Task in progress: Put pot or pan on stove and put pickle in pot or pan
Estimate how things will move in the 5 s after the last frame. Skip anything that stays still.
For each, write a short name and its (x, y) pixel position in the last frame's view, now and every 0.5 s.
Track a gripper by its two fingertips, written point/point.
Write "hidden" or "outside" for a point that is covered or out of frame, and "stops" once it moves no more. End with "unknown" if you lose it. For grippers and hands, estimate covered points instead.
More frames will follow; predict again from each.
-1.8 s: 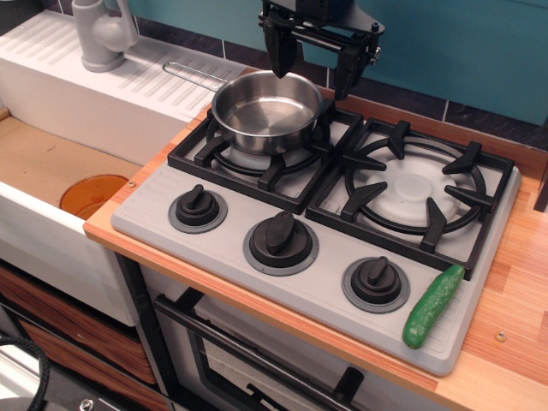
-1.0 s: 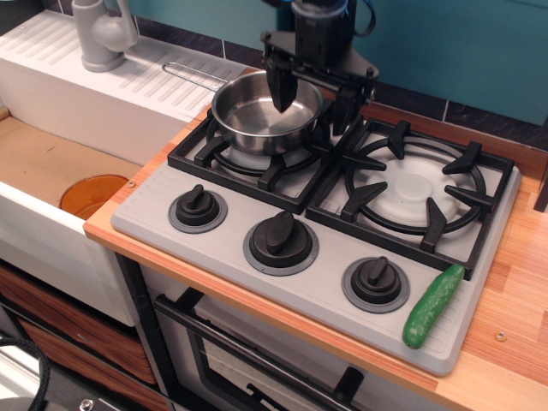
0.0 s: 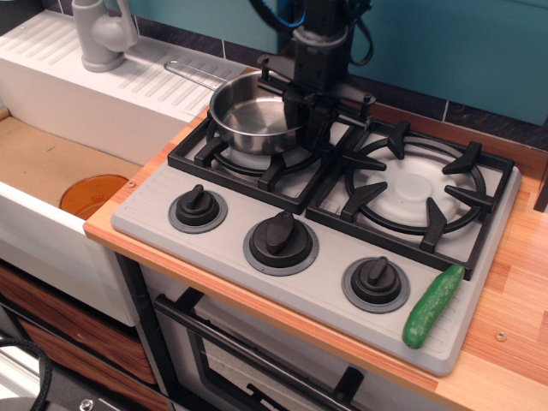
silver pot with wire handle: (264, 111) (271, 97) (285, 76) (362, 80) (415, 92) (416, 123) (410, 156) (411, 168) stops
black robot gripper: (296, 137)/(311, 146) (307, 120)/(319, 126) (327, 97)/(337, 102) (408, 99)/(420, 111) (462, 111)/(476, 126) (459, 137)/(476, 152) (443, 154)/(480, 174) (426, 132)/(496, 162) (409, 101)/(483, 134) (407, 113)/(486, 146) (409, 157)/(492, 193)

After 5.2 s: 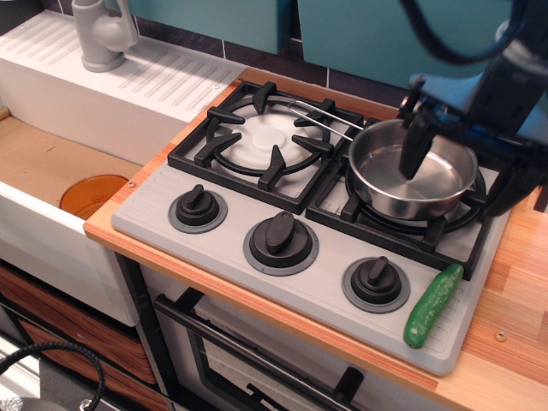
green toy pickle: (432, 307) (432, 307) (432, 307) (432, 307) (438, 312) (444, 319) (450, 326) (448, 253) (436, 165) (406, 114) (404, 166)
black robot gripper: (407, 179)/(488, 216) (397, 220)/(474, 258) (395, 249)/(471, 286) (400, 272)/(477, 310) (409, 291)/(475, 323) (418, 308)/(470, 334) (426, 326)/(465, 345) (422, 255)/(461, 274) (412, 170)/(450, 187) (383, 110)/(423, 124) (362, 109)/(425, 130)

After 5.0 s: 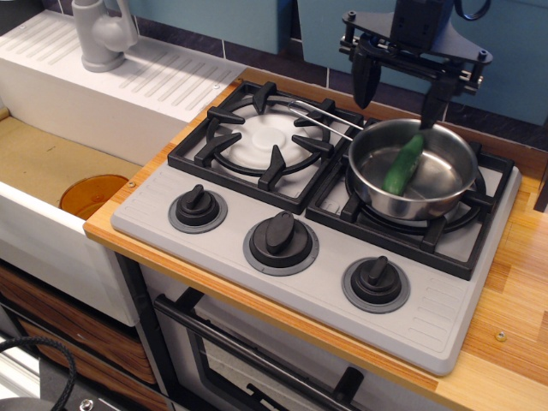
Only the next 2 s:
black robot gripper: (362, 109)/(425, 130) (364, 101)/(435, 128) (341, 88)/(408, 113) (318, 75)/(382, 97) (295, 62)/(355, 82)

